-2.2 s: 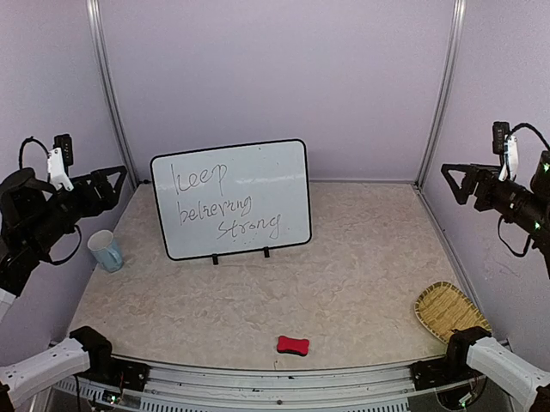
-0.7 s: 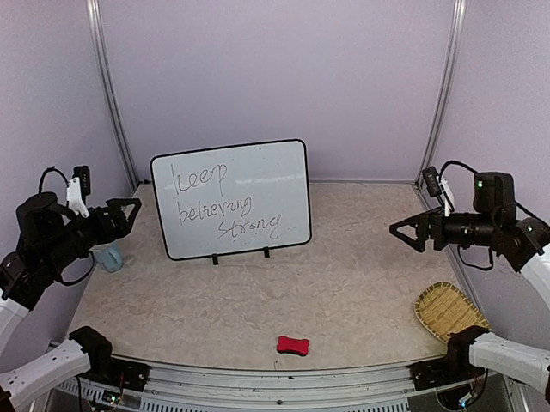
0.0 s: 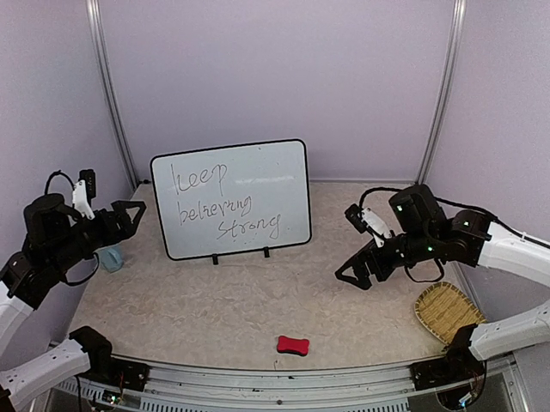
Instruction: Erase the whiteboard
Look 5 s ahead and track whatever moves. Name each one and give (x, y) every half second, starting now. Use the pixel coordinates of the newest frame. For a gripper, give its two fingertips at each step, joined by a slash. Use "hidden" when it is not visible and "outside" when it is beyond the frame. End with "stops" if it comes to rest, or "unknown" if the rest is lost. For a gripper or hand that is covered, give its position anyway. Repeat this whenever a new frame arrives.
robot's right gripper: (337, 275)/(360, 254) (300, 273)/(329, 253) (270, 257)/(304, 243) (259, 254)/(294, 243) (254, 258)/(284, 249) (254, 259)/(280, 252) (257, 253)/(279, 248) (260, 255)/(275, 251) (266, 256)/(272, 255) (269, 258)/(273, 257) (276, 263)/(278, 261)

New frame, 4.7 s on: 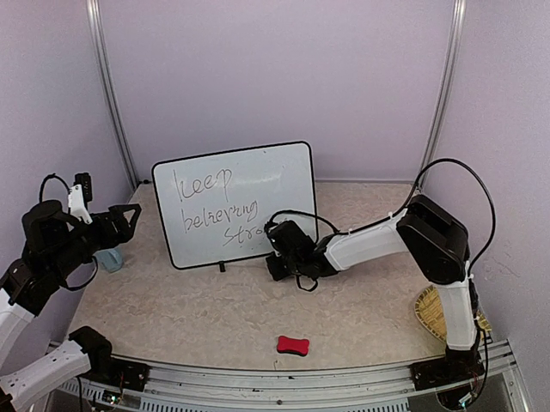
black-framed whiteboard: (238, 205) (239, 206) (240, 207) (240, 207) (240, 207) (240, 209) (239, 214) (234, 222) (234, 226) stops
robot's right gripper: (275, 261)/(278, 260) (279, 267)/(280, 266) (279, 271)/(288, 265) (271, 255)/(281, 251) (271, 257)/(278, 254) (273, 256)/(276, 254) (279, 260)/(282, 258) (278, 267)/(280, 265) (281, 265)/(286, 260) (283, 258)/(298, 244) (288, 248)/(315, 226)

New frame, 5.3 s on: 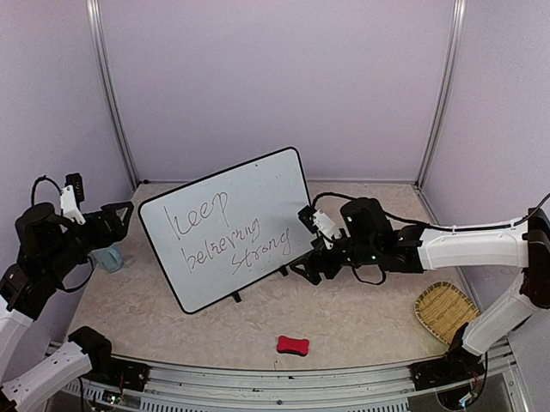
red eraser: (293, 346) (293, 346) (293, 346) (293, 346) (293, 346) (293, 346) (291, 343) (286, 334) (278, 320) (266, 294) (261, 278)
robot's left gripper: (103, 213)/(131, 204) (104, 213)/(131, 204) (104, 213)/(131, 204) (104, 213)/(131, 204) (104, 214)/(132, 204) (105, 214)/(132, 205) (104, 214)/(132, 204) (105, 214)/(132, 205) (106, 213)/(134, 204) (110, 200)/(137, 192) (129, 211)/(149, 202)
robot's right gripper: (291, 265)/(313, 243) (286, 310)/(302, 279) (283, 342)/(290, 311) (291, 351)/(297, 321) (292, 351)/(296, 325) (291, 353)/(294, 331) (292, 351)/(294, 336) (290, 349)/(291, 339) (278, 323)/(281, 312) (266, 300)/(270, 290) (262, 286)/(267, 276)

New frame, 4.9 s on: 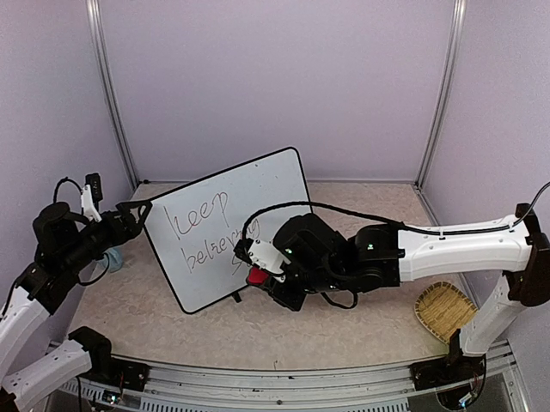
red eraser: (261, 278) (260, 276) (253, 270) (251, 270) (251, 270) (251, 270) (244, 265) (226, 252) (207, 238) (190, 230) (180, 227)
robot's left gripper: (128, 211)/(148, 202) (135, 212)/(147, 206) (132, 211)/(142, 205) (125, 207)/(138, 200) (135, 205)/(141, 203) (138, 204)/(141, 203) (135, 220)/(136, 219) (135, 224)/(142, 219) (141, 216)/(149, 214) (145, 214)/(150, 213) (146, 215)/(148, 214)
robot's right gripper: (262, 286)/(267, 276) (261, 284)/(266, 274) (253, 277)/(258, 267) (252, 277)/(258, 267) (252, 278)/(257, 267) (251, 278)/(257, 268) (251, 279)/(256, 269) (230, 264)/(235, 255) (208, 249)/(215, 240) (189, 235)/(197, 227) (184, 232)/(192, 225)

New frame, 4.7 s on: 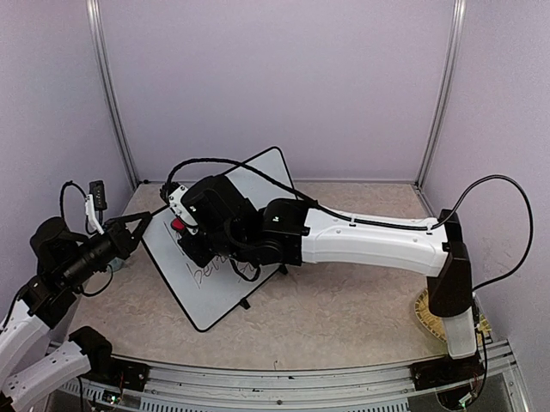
red eraser: (183, 227) (176, 226) (167, 232) (164, 234) (167, 242) (173, 253) (178, 261) (174, 252) (172, 243) stops
robot's left gripper: (145, 214)/(148, 214) (144, 217)/(146, 217) (141, 221)/(143, 221) (141, 221)/(143, 221) (141, 221)/(143, 221) (140, 222)/(142, 222) (140, 222)/(142, 222) (142, 224)/(144, 223) (144, 226)/(146, 226) stops
robot's right gripper: (185, 233)/(193, 226) (179, 232)/(187, 225) (167, 236)/(175, 228) (167, 240)/(175, 233) (168, 243)/(175, 236) (178, 259)/(185, 252) (184, 266)/(191, 259) (179, 255)/(186, 247) (176, 247)/(184, 239) (172, 237)/(180, 229) (172, 242)/(180, 234)

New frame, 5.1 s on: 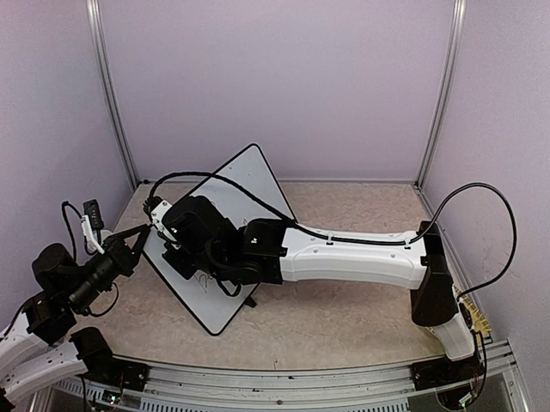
black-framed whiteboard: (225, 236) (230, 235) (251, 244) (265, 243) stops
red eraser: (169, 239) (196, 267) (236, 243) (235, 241) (233, 245) (231, 251) (235, 261) (240, 268) (234, 265) (219, 254) (221, 268)
robot's left gripper: (145, 228)/(147, 228) (151, 227)/(153, 227) (168, 232)/(169, 232) (189, 230)/(191, 229) stops
robot's right gripper: (172, 242)/(180, 234) (200, 269)/(206, 261) (237, 249)/(246, 242) (236, 247)/(244, 240) (227, 242)/(236, 235) (229, 254)/(237, 247) (237, 266)/(245, 259) (242, 275)/(249, 268) (240, 274)/(247, 267) (217, 255)/(224, 247) (222, 274)/(229, 266)

